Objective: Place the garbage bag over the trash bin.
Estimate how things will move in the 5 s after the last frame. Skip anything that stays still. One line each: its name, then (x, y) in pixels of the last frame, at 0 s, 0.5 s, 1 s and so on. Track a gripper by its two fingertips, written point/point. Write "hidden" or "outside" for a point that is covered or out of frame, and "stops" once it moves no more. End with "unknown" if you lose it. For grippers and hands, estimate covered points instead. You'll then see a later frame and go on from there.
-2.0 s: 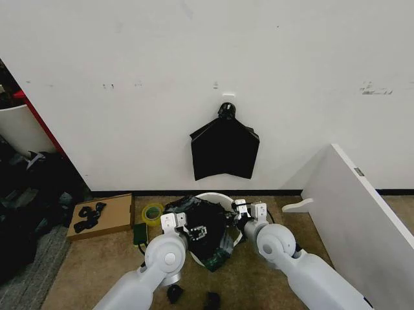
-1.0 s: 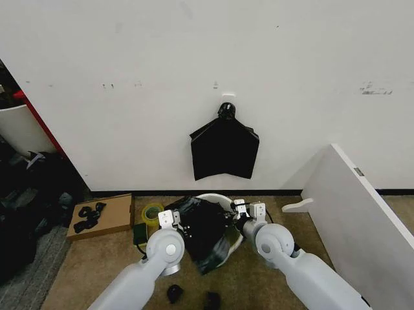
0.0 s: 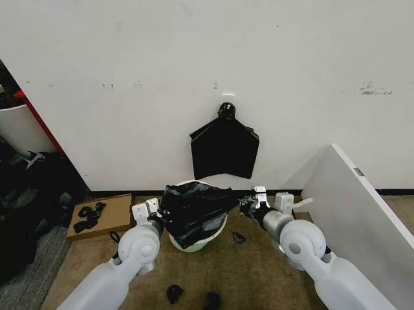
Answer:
black garbage bag: (196, 211) (196, 213) (194, 214) (195, 220) (199, 222) (204, 223) (202, 224) (201, 225) (201, 225) (204, 224) (204, 221)
light green trash bin with white rim: (195, 216) (192, 214) (191, 218) (197, 219) (199, 219) (200, 222) (199, 226) (198, 230) (198, 231) (199, 227) (202, 224)
robot's left gripper: (166, 209)/(167, 209) (163, 209)/(164, 209) (162, 209)/(163, 209) (167, 205)/(168, 205) (174, 196)/(175, 196) (177, 197)/(178, 197) (178, 198)/(179, 198) (176, 200)/(177, 201) (177, 202)/(178, 203) (175, 196)/(176, 196) (174, 195)/(175, 195)
robot's right gripper: (237, 195)/(237, 195) (245, 199)/(245, 199) (252, 196)/(243, 199) (246, 191)/(227, 208) (224, 191)/(204, 211) (208, 199)/(198, 209) (207, 205)/(207, 205) (214, 189)/(214, 189) (224, 183)/(224, 183) (237, 191)/(237, 191) (245, 182)/(238, 185)

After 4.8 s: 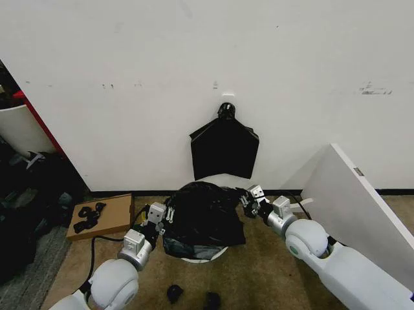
robot's left gripper: (173, 195)/(175, 195) (174, 196)/(175, 196) (173, 198)/(174, 199) (171, 198)/(172, 198) (171, 198)/(172, 198) (172, 199)/(173, 199) (172, 198)/(173, 198) (172, 195)/(173, 196) (170, 194)/(171, 194) (167, 198)/(168, 198) (171, 203)/(172, 202)
robot's right gripper: (237, 188)/(235, 189) (262, 180)/(249, 186) (261, 182)/(247, 184) (259, 208)/(244, 212) (246, 214)/(234, 217) (240, 215)/(237, 215) (243, 215)/(243, 215) (252, 220)/(252, 220) (246, 231)/(246, 232) (266, 216)/(257, 217) (243, 224)/(224, 244)

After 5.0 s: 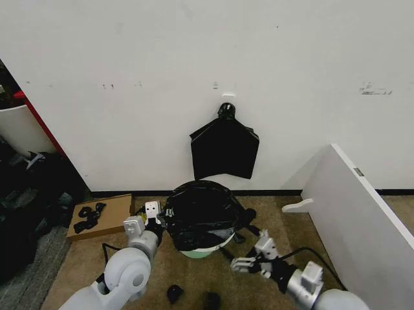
black garbage bag: (204, 216) (205, 217) (205, 218) (204, 218) (203, 218) (205, 220) (204, 217) (201, 212) (197, 212) (197, 213) (206, 214)
light green trash bin with white rim: (202, 220) (202, 221) (203, 222) (203, 222) (203, 219) (205, 221) (204, 218) (201, 214) (197, 212) (197, 213) (206, 215)
robot's left gripper: (171, 203)/(172, 202) (173, 204)/(174, 204) (174, 205)/(174, 205) (172, 205)/(173, 205) (172, 203)/(173, 202) (175, 207)/(176, 206) (172, 206)/(173, 205) (169, 199)/(170, 198) (165, 198)/(166, 198) (163, 197)/(164, 197) (180, 194)/(181, 195)
robot's right gripper: (243, 224)/(224, 244) (225, 223)/(208, 240) (217, 230)/(212, 236) (210, 243)/(210, 243) (207, 263)/(207, 264) (211, 257)/(211, 257) (208, 258)/(205, 265) (221, 253)/(211, 277) (223, 248)/(210, 279) (230, 226)/(211, 249) (217, 221)/(209, 223)

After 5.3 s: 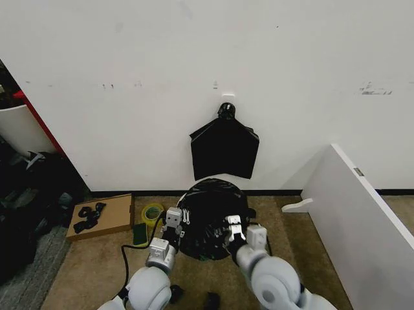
black garbage bag: (213, 219) (219, 220) (222, 218) (223, 217) (223, 218) (226, 220) (228, 222) (216, 216) (219, 219) stops
light green trash bin with white rim: (212, 219) (218, 220) (221, 219) (222, 218) (223, 219) (225, 219) (227, 220) (216, 217) (219, 220) stops
robot's left gripper: (186, 197)/(187, 197) (191, 197)/(192, 197) (198, 196)/(199, 196) (190, 193)/(191, 193) (193, 194)/(194, 194) (198, 196)/(199, 196) (198, 195)/(199, 195) (184, 190)/(185, 191) (191, 196)/(192, 197) stops
robot's right gripper: (212, 221)/(212, 222) (207, 217)/(207, 217) (214, 216)/(214, 216) (208, 217)/(208, 217) (207, 212)/(207, 212) (209, 206)/(209, 206) (211, 207)/(211, 207) (199, 207)/(199, 207) (195, 200)/(195, 200) (204, 202)/(204, 202) (194, 203)/(194, 203)

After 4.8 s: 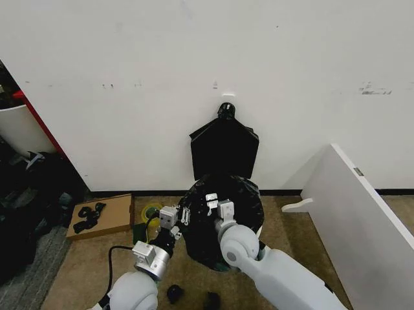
black garbage bag: (221, 220) (221, 222) (213, 217) (199, 208) (195, 212) stops
light green trash bin with white rim: (221, 221) (221, 222) (213, 218) (200, 209) (197, 213) stops
robot's left gripper: (190, 194)/(191, 194) (192, 197)/(194, 197) (184, 195)/(185, 195) (167, 189)/(168, 189) (166, 201)/(167, 201) stops
robot's right gripper: (199, 201)/(199, 201) (194, 205)/(194, 205) (193, 205)/(191, 206) (216, 195)/(201, 200) (238, 205)/(220, 208) (235, 229)/(216, 235) (230, 233)/(217, 237) (223, 236)/(220, 237) (223, 235)/(223, 235) (226, 236)/(225, 236) (226, 240)/(226, 240)

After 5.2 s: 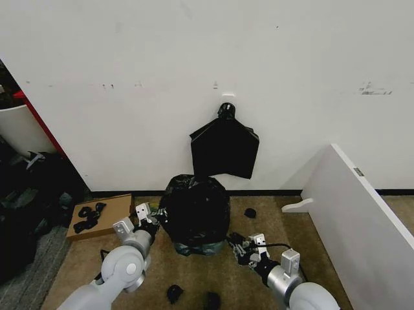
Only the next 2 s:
black garbage bag: (195, 214) (195, 220) (197, 223) stops
light green trash bin with white rim: (195, 216) (195, 222) (197, 225) stops
robot's left gripper: (165, 204)/(166, 204) (167, 209)/(167, 208) (167, 213)/(173, 210) (160, 207)/(178, 203) (153, 206)/(180, 210)
robot's right gripper: (231, 235)/(227, 236) (246, 222)/(231, 226) (254, 212)/(234, 216) (258, 206)/(237, 210) (315, 205)/(285, 205)

